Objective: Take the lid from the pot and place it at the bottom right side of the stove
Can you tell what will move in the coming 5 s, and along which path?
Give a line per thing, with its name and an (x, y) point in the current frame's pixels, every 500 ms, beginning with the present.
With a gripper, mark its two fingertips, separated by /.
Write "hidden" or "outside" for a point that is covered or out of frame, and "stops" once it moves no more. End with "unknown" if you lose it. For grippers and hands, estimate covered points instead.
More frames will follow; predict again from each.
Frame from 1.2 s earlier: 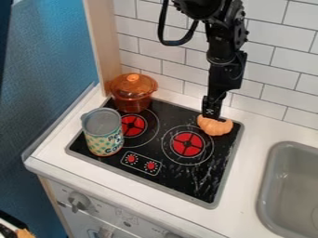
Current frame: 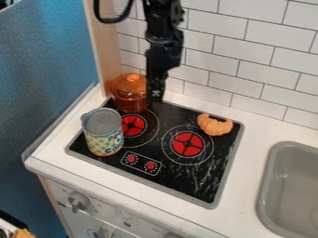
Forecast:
transparent orange pot lid: (133, 85) (133, 85) (133, 85) (134, 85) (134, 85) (134, 86) (159, 95) (196, 136) (205, 169) (208, 180) (208, 180)
black robot gripper: (154, 102)/(160, 91) (135, 88)/(140, 78) (132, 89)/(136, 78) (134, 89)/(137, 79) (135, 85)/(137, 79) (134, 86)/(136, 80) (159, 95)/(161, 89) (193, 138)/(196, 131) (201, 176)/(204, 169) (204, 190)/(208, 180) (204, 182)/(210, 169)

